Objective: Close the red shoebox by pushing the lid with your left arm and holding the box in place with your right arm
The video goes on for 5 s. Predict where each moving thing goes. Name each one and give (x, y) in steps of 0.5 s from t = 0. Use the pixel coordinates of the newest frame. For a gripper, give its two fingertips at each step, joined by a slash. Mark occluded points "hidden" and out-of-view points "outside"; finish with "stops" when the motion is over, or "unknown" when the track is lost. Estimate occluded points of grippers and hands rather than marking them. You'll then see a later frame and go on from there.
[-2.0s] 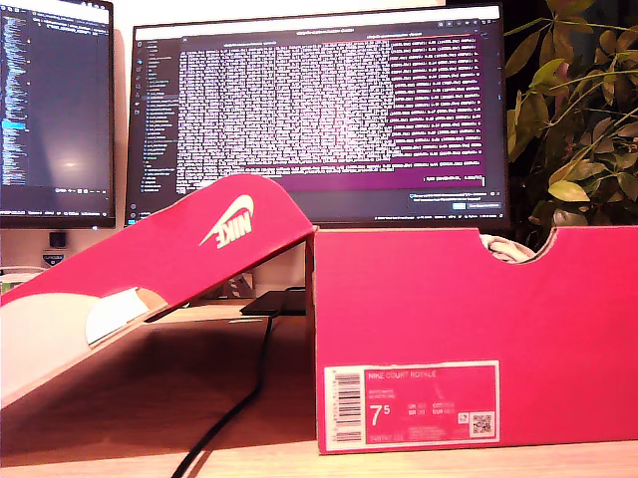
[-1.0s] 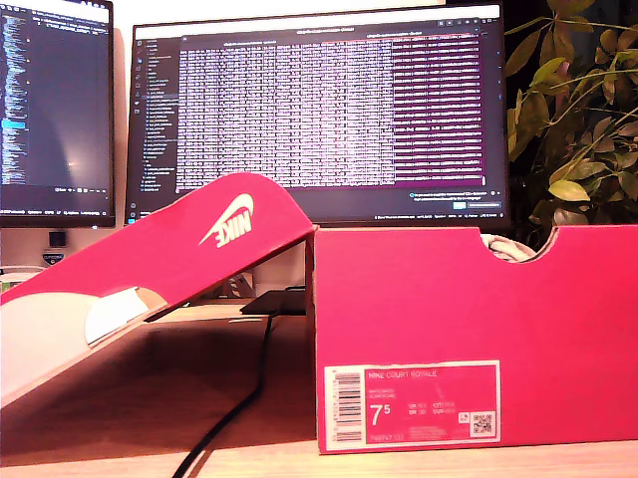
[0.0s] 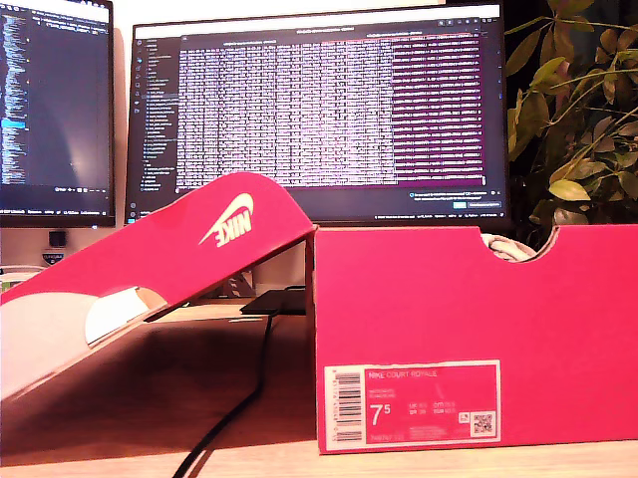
red Nike shoebox with hinged lid: (379, 319) (379, 319) (379, 319) (380, 311) (381, 298) (387, 283) (376, 270) (352, 272) (339, 284) (330, 299) (324, 319)
right gripper: outside outside (571, 290)/(582, 285) (553, 294)/(564, 290) (548, 307)/(559, 303) (547, 313)/(558, 309) (538, 314)/(549, 310) (518, 315)/(529, 311) (493, 313)/(504, 309) (480, 295)/(490, 291) (483, 252)/(492, 248)

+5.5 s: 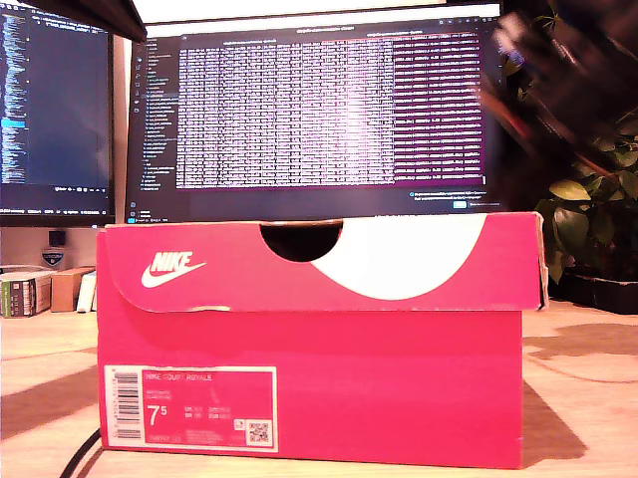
left gripper: (143, 41)/(147, 35) (141, 50)/(146, 44) (133, 30)/(138, 24) outside outside outside outside outside outside outside outside
right gripper: (485, 209)/(494, 206) (446, 222)/(456, 221) (435, 186)/(445, 186) (478, 60)/(485, 59) outside outside outside outside outside outside outside

